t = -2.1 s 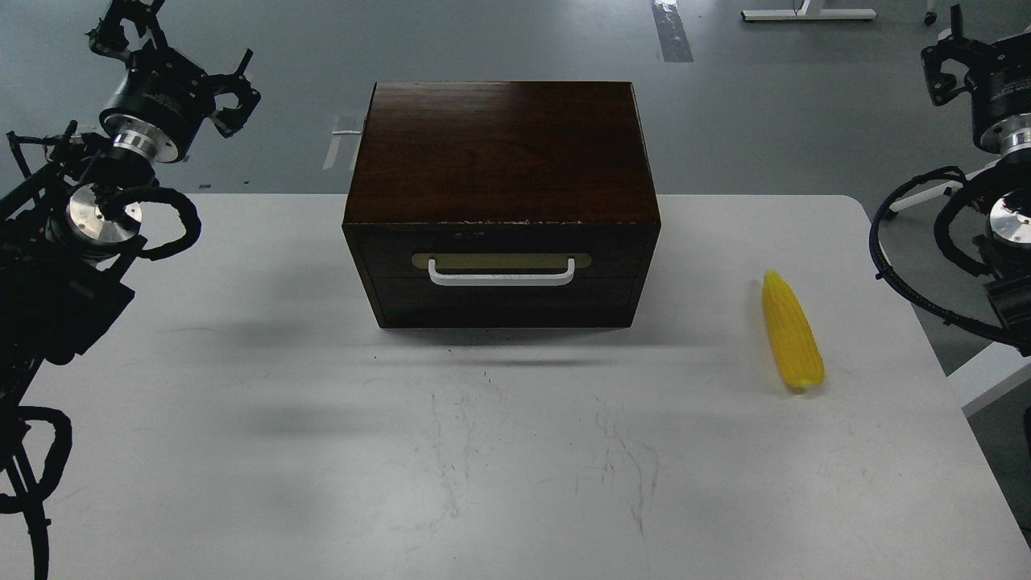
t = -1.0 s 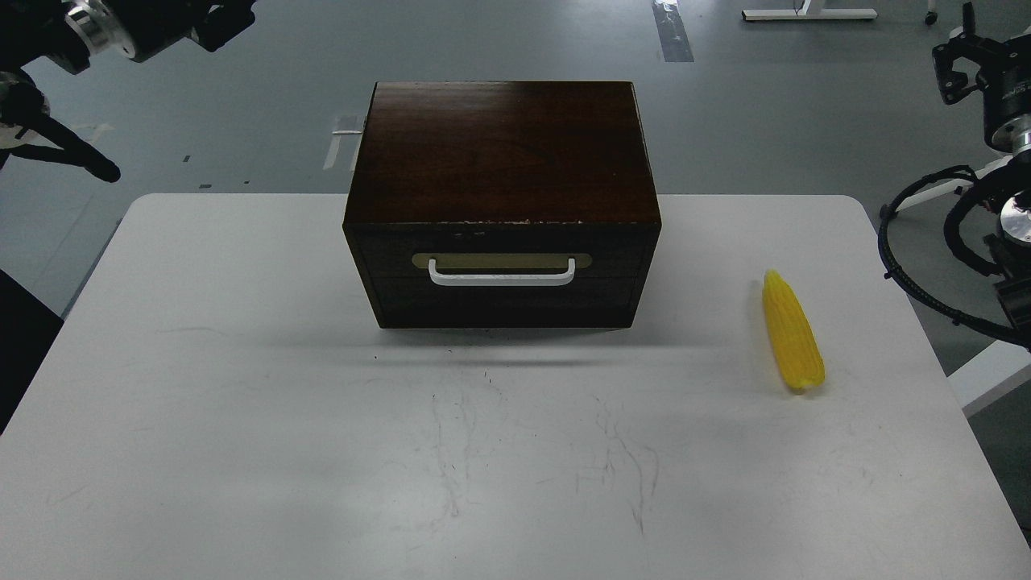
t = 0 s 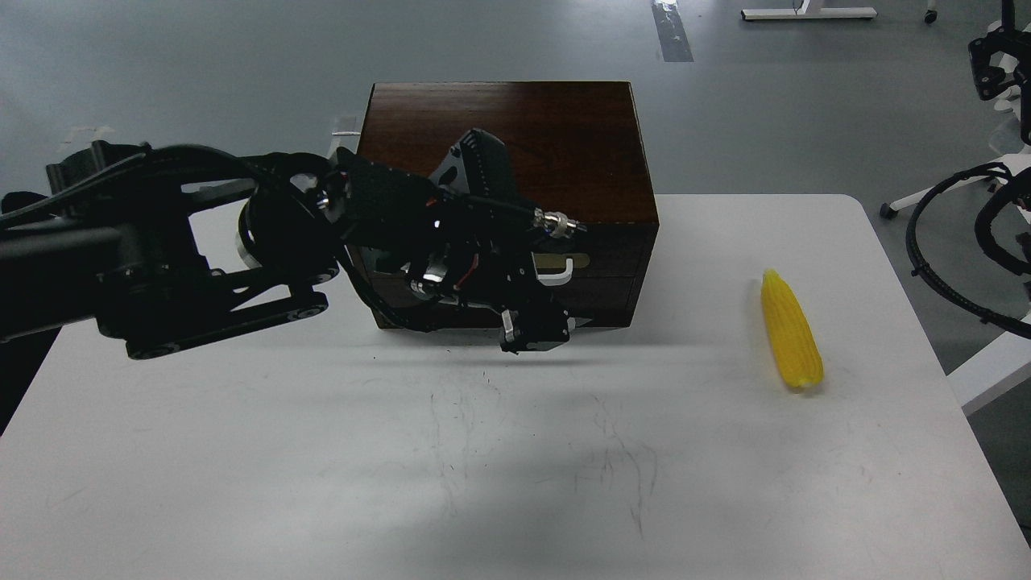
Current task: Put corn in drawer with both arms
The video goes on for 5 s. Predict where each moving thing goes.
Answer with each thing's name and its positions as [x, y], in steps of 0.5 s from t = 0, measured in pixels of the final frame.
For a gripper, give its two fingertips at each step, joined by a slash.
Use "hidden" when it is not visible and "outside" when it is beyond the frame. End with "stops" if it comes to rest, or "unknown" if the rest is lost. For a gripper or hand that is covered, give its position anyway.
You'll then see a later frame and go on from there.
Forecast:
wooden drawer with white handle: [501, 253] [501, 253] [501, 253] [501, 253] [501, 256] [501, 263] [501, 268] [501, 271] [503, 276] [505, 284] [505, 291]
robot's left gripper: [580, 312]/[562, 249] [530, 335]/[521, 274] [515, 330]/[504, 271] [502, 327]/[492, 277] [506, 326]/[499, 289] [503, 334]/[497, 296] [502, 342]/[496, 300] [496, 356]/[491, 312] [501, 366]/[498, 321] [504, 381]/[502, 335] [509, 395]/[508, 348]
robot's right gripper: outside/[1018, 6] outside outside outside outside outside outside outside outside outside outside

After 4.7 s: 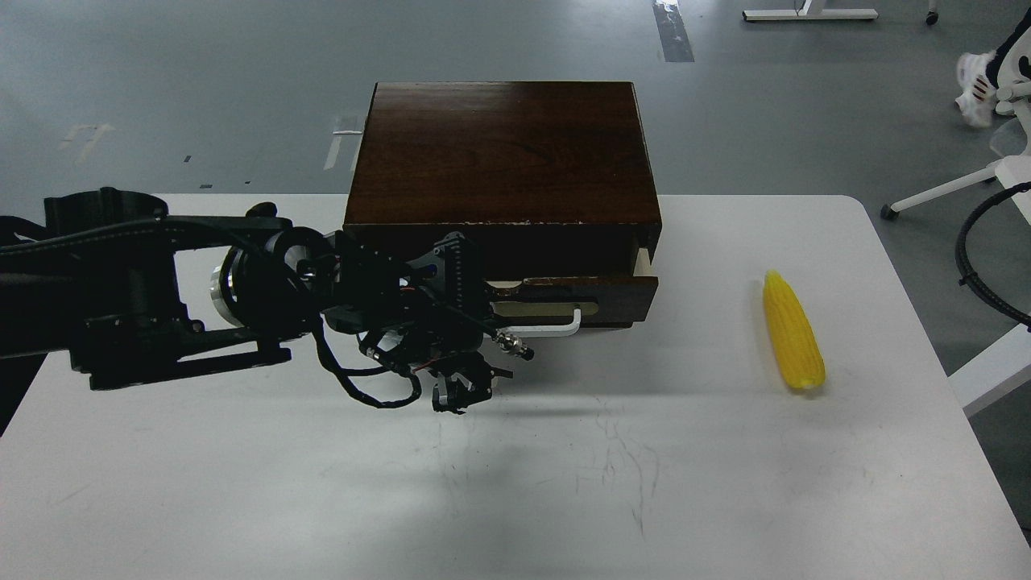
yellow corn cob: [791, 332] [791, 332] [791, 332] [791, 332] [791, 332] [791, 332] [791, 332] [788, 332] [775, 215] [651, 81] [525, 148]
robot's left gripper: [506, 386]/[504, 339] [511, 401]/[510, 353] [509, 416]/[510, 347] [538, 364]/[523, 283] outside outside outside outside outside outside outside
robot's right gripper: outside outside outside outside outside [896, 25]/[914, 85] [776, 240]/[829, 255] [767, 306]/[810, 315] [772, 280]/[772, 280] [651, 18]/[651, 18] [501, 157]/[501, 157]

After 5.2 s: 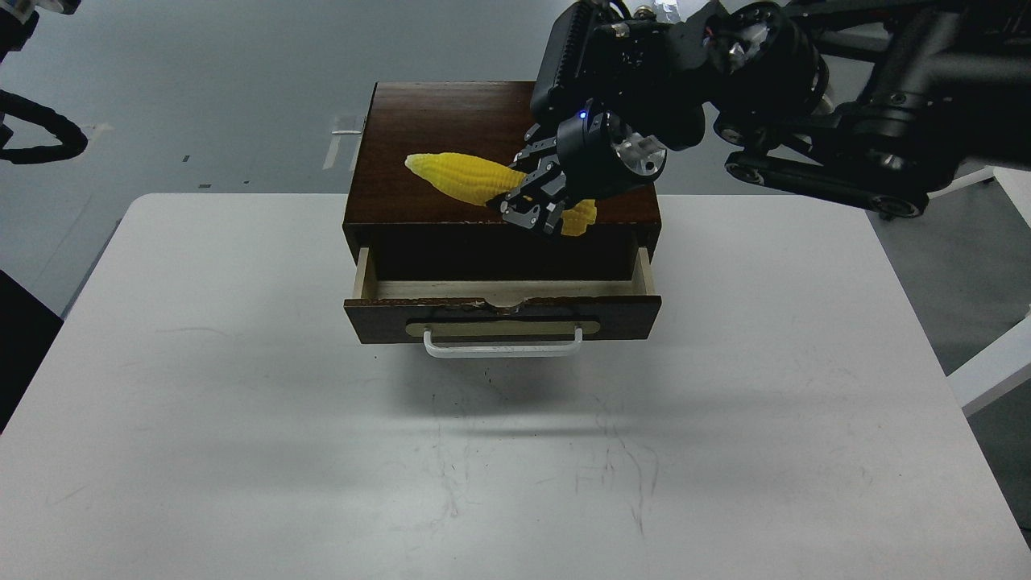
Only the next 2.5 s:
yellow corn cob: [504, 188] [511, 240] [496, 274] stops
robot's right gripper: [505, 193]/[505, 193] [515, 267]/[520, 212] [486, 248]/[501, 170] outside outside outside

